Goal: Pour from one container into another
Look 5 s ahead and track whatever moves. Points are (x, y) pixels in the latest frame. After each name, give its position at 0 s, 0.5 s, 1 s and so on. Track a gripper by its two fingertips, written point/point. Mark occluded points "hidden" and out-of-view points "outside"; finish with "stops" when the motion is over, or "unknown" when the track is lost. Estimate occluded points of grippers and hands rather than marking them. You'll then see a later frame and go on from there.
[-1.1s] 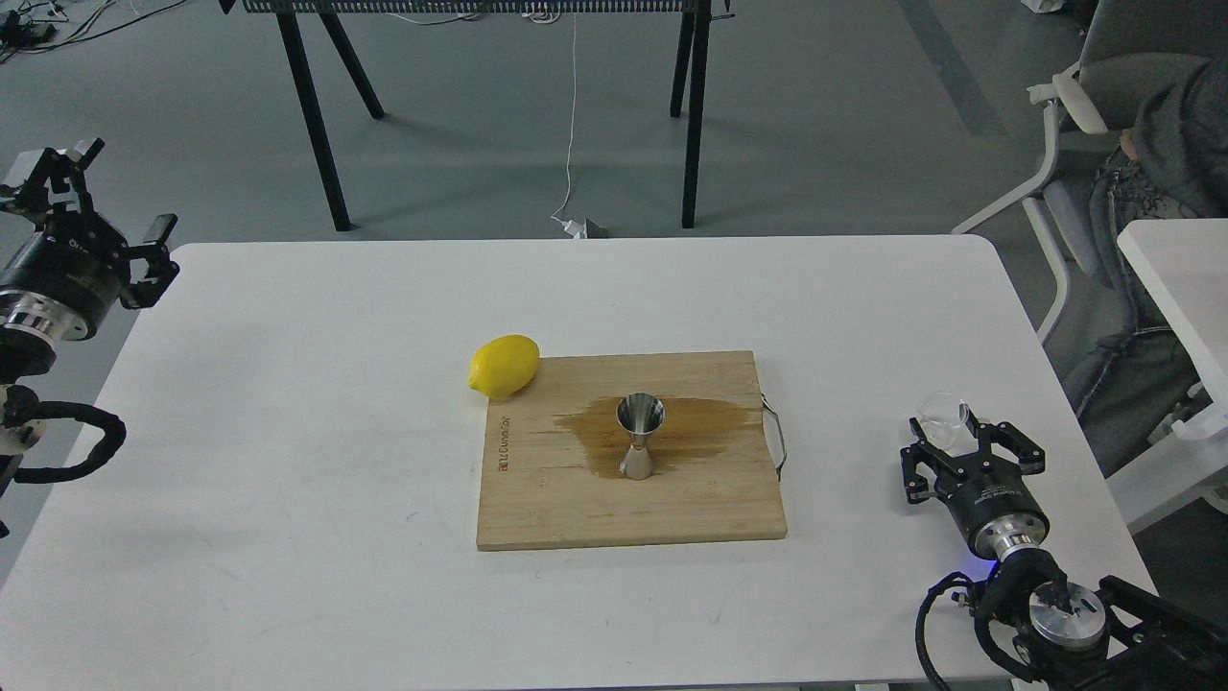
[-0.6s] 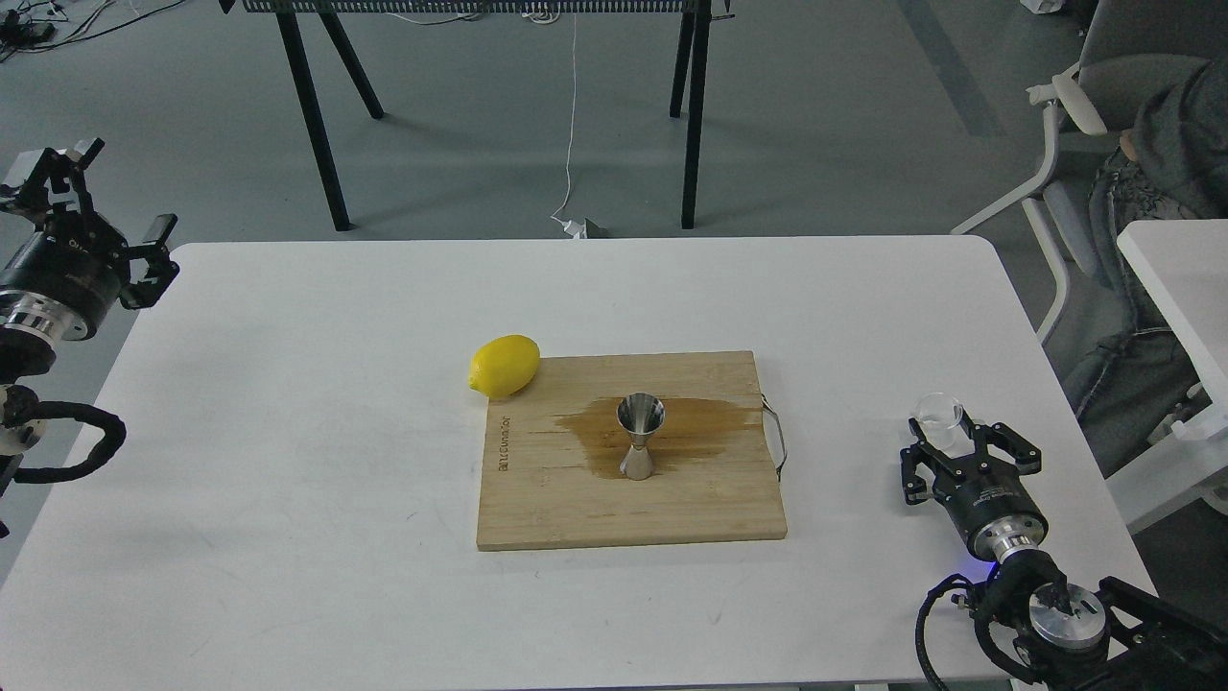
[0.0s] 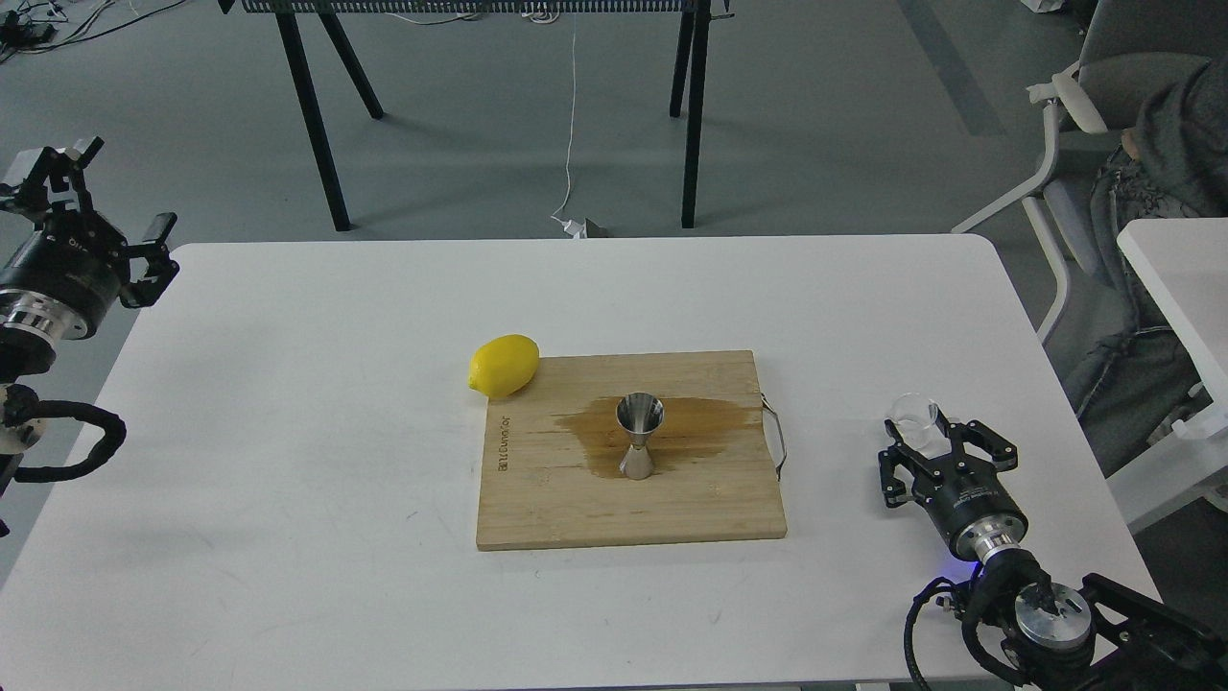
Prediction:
small clear glass cup: (915, 422) (848, 378) (748, 314) (673, 315) (660, 346) (659, 360) (651, 372) (645, 380) stops
robot's left gripper: (104, 148)/(170, 217) (116, 151)/(181, 219) (131, 155)/(195, 223) (133, 162)/(197, 229) (131, 166)/(195, 233) (132, 178)/(195, 244) stops
robot's right gripper: (932, 413)/(897, 425) (863, 364)/(830, 381) (758, 284)/(729, 314) (670, 281)/(653, 321) (656, 316)/(652, 355) (648, 329)/(651, 365) (640, 343)/(650, 375) (634, 358)/(648, 387) (625, 359)/(641, 385) (628, 367)/(647, 390) (615, 367)/(636, 387)

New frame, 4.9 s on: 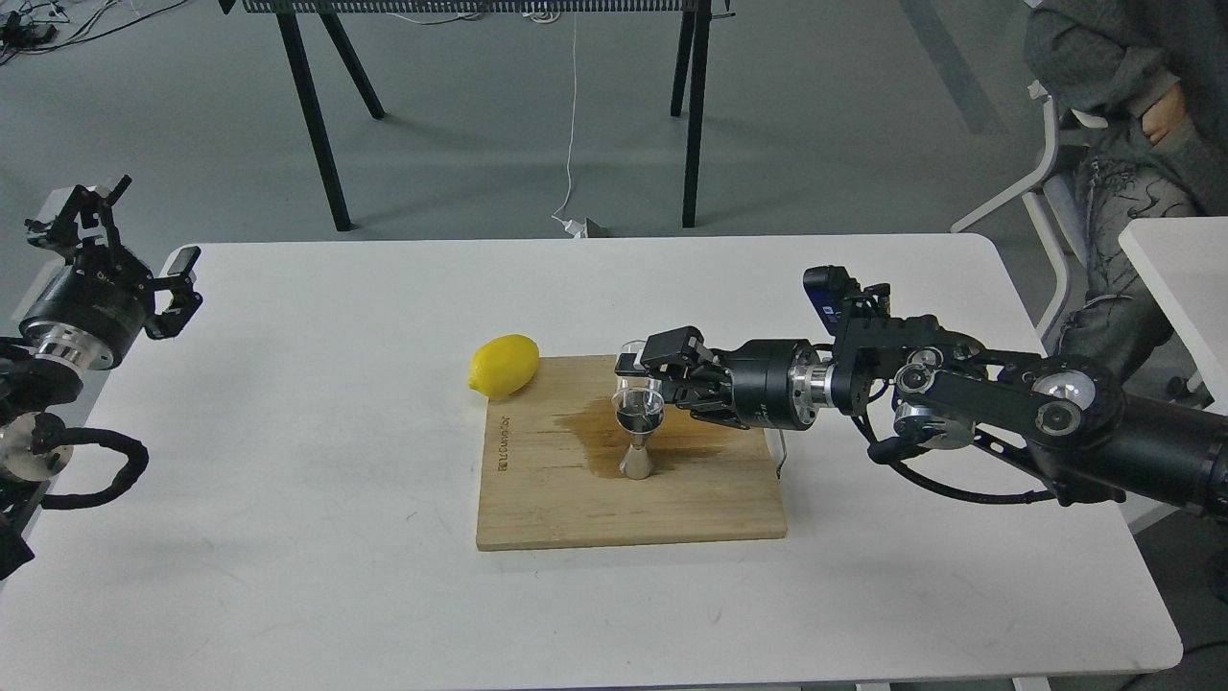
small clear glass cup: (639, 376) (631, 376) (635, 378) (665, 334) (749, 313) (894, 351) (922, 416) (915, 425) stops
robot's left gripper: (132, 187)/(194, 252) (132, 191)/(194, 256) (132, 191)/(194, 256) (131, 191)/(193, 256) (140, 194)/(201, 259) (147, 203)/(207, 267) (150, 230)/(208, 293) (149, 230)/(207, 293) (148, 229)/(206, 292) (147, 229)/(205, 292) (157, 232)/(215, 294)
robot's right gripper: (620, 365)/(640, 387) (613, 366)/(635, 385) (618, 367)/(640, 386) (638, 317)/(650, 350) (757, 274)/(737, 312) (913, 336)/(878, 355) (935, 403)/(899, 416) (941, 408)/(891, 426) (950, 412)/(880, 438) (987, 420)/(913, 452) (1089, 242)/(995, 280)

